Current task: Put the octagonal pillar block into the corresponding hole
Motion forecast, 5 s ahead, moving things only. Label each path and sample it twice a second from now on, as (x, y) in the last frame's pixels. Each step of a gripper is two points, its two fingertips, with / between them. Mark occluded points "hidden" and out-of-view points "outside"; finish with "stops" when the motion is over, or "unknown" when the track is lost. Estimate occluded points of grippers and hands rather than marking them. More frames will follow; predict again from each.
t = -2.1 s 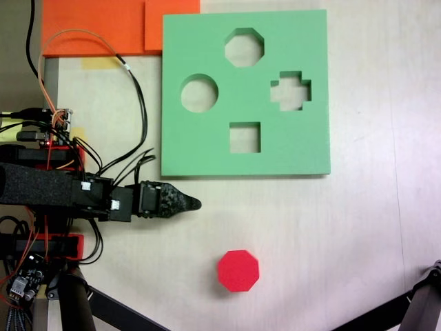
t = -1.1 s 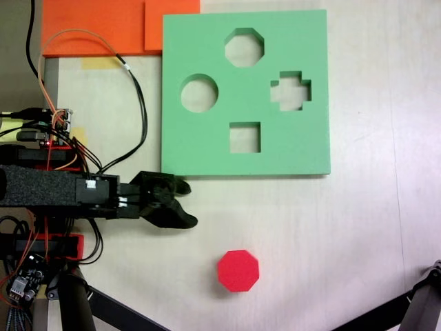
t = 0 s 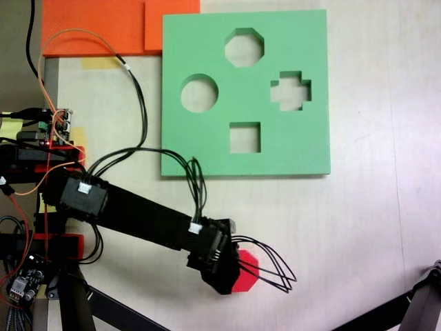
red octagonal pillar block: (238, 270) (238, 270) (239, 270) (238, 267) (230, 246) (231, 150) (232, 53) (239, 43) (243, 42) stops
black robot gripper: (230, 241)/(228, 285) (236, 246)/(231, 290) (241, 248)/(234, 290) (242, 248)/(236, 285) (234, 227)/(229, 264) (229, 131)/(227, 168) (223, 35)/(225, 72) (229, 26)/(232, 63) (234, 24)/(236, 61) (236, 23)/(236, 61) (238, 22)/(239, 61)

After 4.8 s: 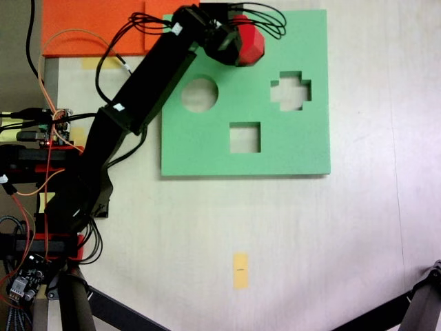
black robot gripper: (238, 22)/(237, 61) (238, 21)/(242, 61) (238, 21)/(246, 59) (239, 18)/(252, 55) (238, 17)/(254, 53) (233, 23)/(239, 61) (232, 24)/(233, 63) (232, 26)/(227, 63) stops

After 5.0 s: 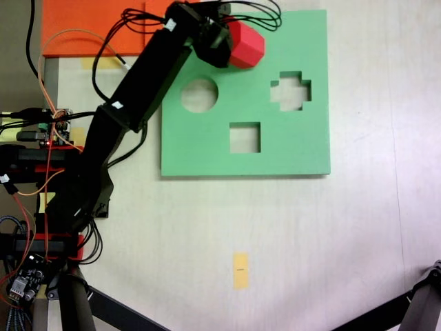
red octagonal pillar block: (241, 44) (228, 44) (219, 44) (224, 47) (241, 43) (250, 40) (246, 42) stops
black robot gripper: (232, 26)/(227, 64) (218, 26)/(215, 64) (210, 26)/(209, 64) (217, 28)/(224, 67) (233, 25)/(247, 62) (243, 22)/(256, 59) (240, 23)/(246, 63) (228, 27)/(239, 63) (217, 63)/(232, 89) (210, 121)/(219, 136) (202, 178)/(206, 184)

